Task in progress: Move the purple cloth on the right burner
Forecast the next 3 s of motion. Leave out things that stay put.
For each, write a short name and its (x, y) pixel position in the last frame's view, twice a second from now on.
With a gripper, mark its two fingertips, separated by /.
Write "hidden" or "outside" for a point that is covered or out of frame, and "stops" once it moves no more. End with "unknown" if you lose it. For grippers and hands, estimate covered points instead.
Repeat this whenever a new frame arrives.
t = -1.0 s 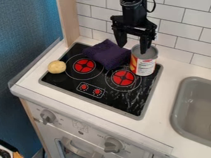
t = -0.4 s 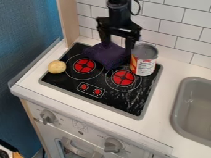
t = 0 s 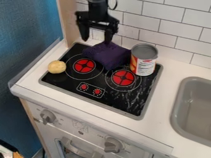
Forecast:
purple cloth: (107, 54) (107, 54) (107, 55) (106, 59) (103, 64) (104, 77) (126, 93)
black robot gripper: (85, 41)/(106, 45) (89, 43)/(109, 48) (93, 48)/(111, 53) (91, 55)/(109, 60) (88, 61)/(105, 66) (89, 72)/(107, 80) (110, 86)/(128, 98)

